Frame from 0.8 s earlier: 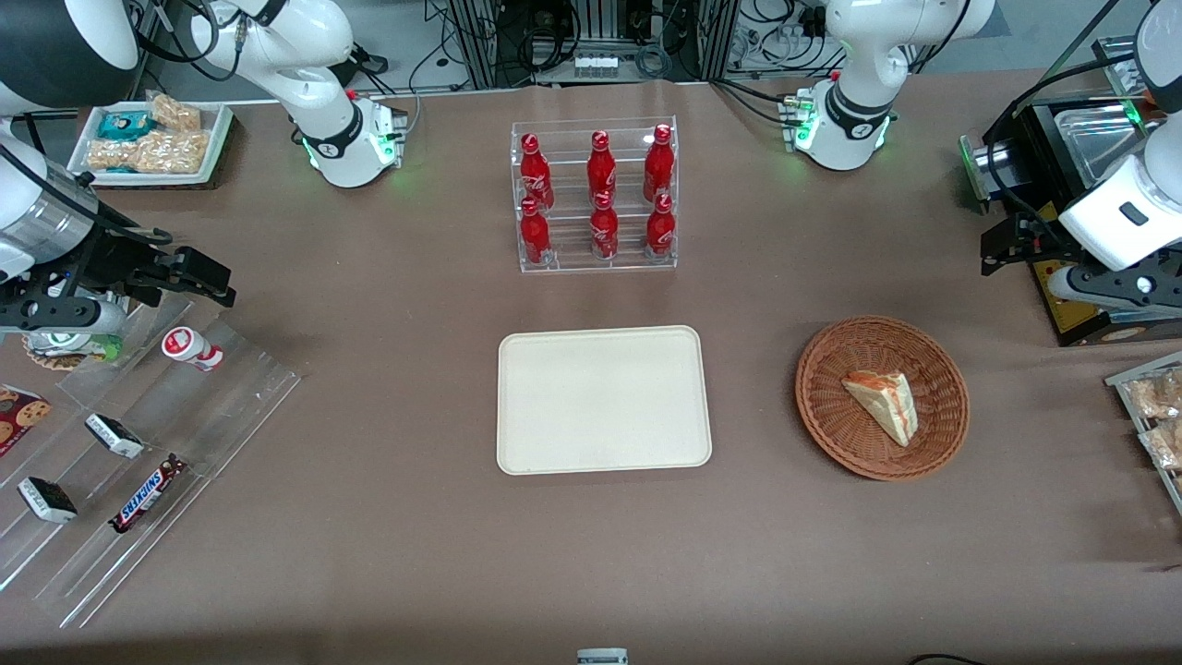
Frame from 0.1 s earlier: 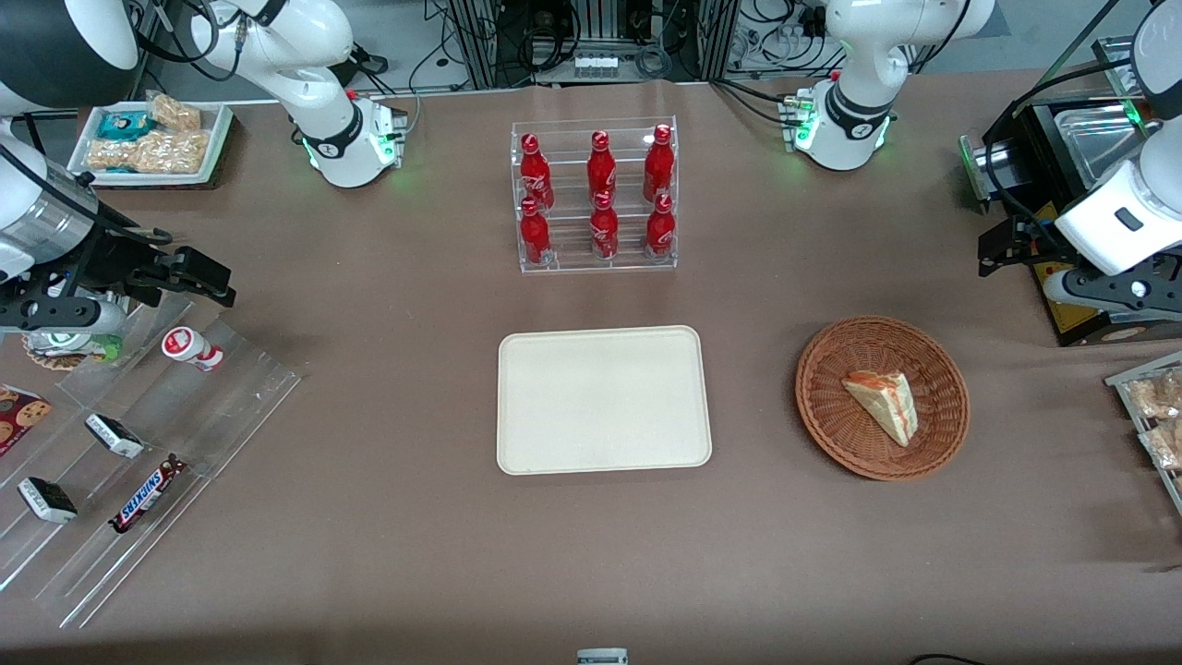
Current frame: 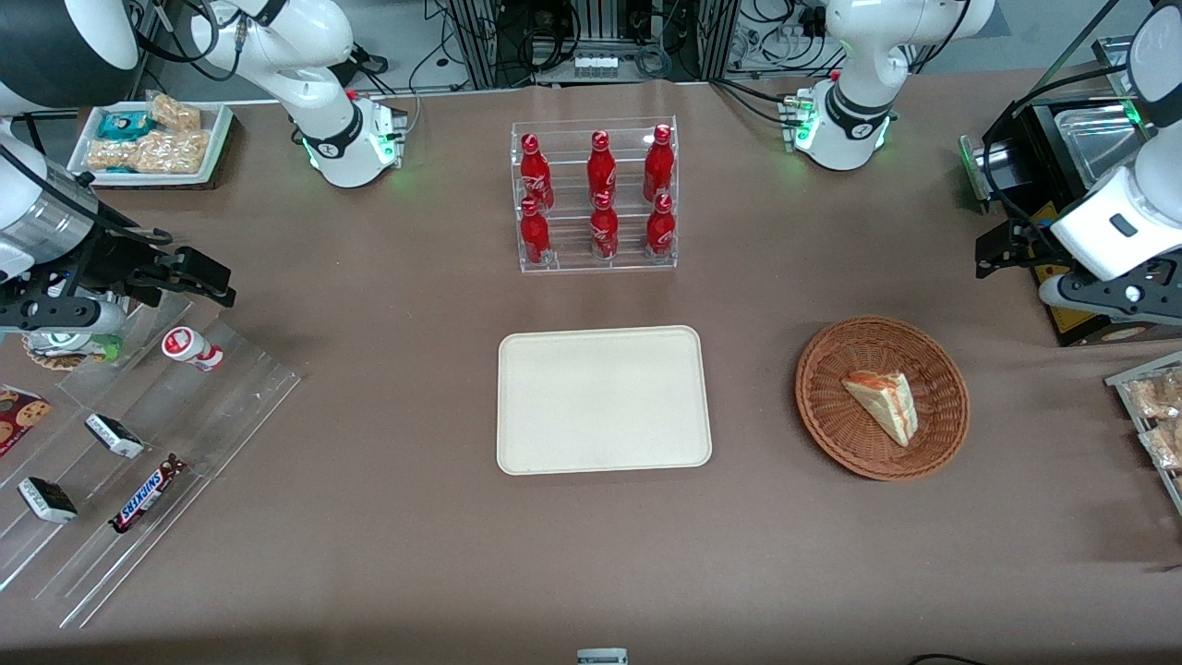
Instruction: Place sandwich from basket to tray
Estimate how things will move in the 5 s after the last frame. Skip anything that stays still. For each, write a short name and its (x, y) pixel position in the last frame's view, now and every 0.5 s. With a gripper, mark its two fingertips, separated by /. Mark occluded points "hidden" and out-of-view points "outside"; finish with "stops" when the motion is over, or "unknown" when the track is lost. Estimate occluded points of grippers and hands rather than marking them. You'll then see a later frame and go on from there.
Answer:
triangular sandwich: (885, 403) (885, 403) (885, 403) (885, 403) (885, 403) (886, 401) (847, 406) (701, 423) (652, 414) (606, 405) (606, 405)
gripper: (981, 272)/(1058, 284) (942, 316)/(1009, 325) (903, 357)/(961, 356) (893, 397)/(929, 363) (880, 412)/(908, 374) (884, 399)/(898, 382) (847, 394)/(854, 389) (696, 401)/(703, 399) (615, 389)/(622, 389) (603, 387)/(612, 386) (585, 388)/(630, 382)

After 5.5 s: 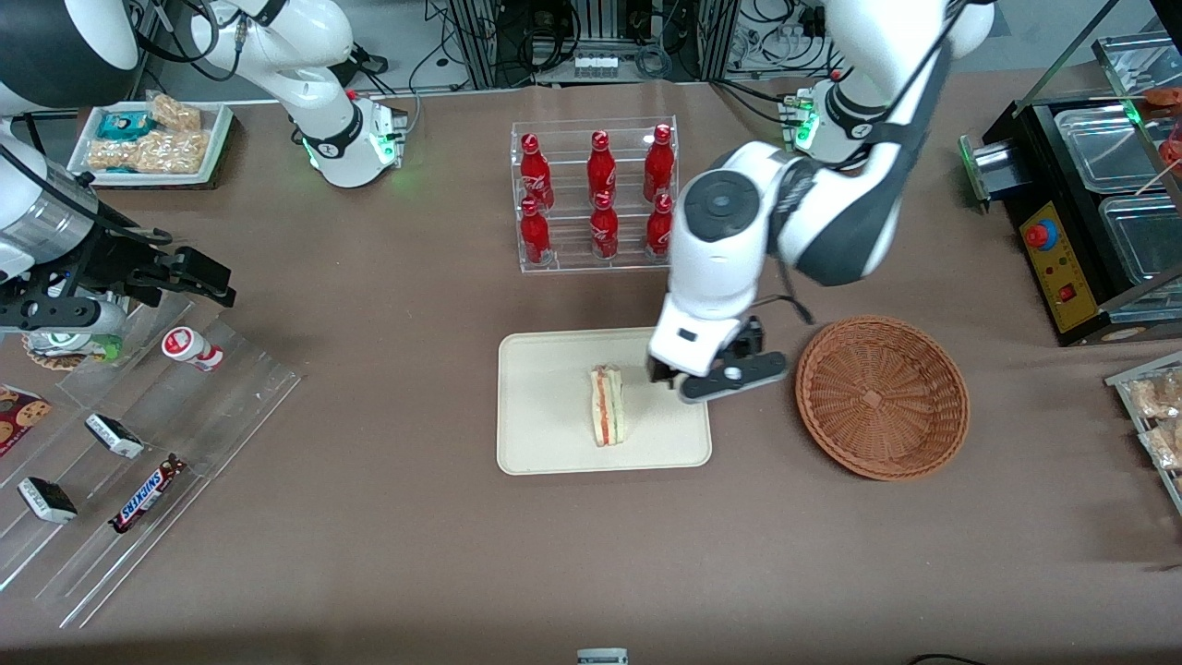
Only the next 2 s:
gripper: (673, 384)/(732, 367) (804, 381)/(866, 362) (903, 327)/(971, 314) (965, 284)/(1041, 281) (994, 261)/(1074, 263)

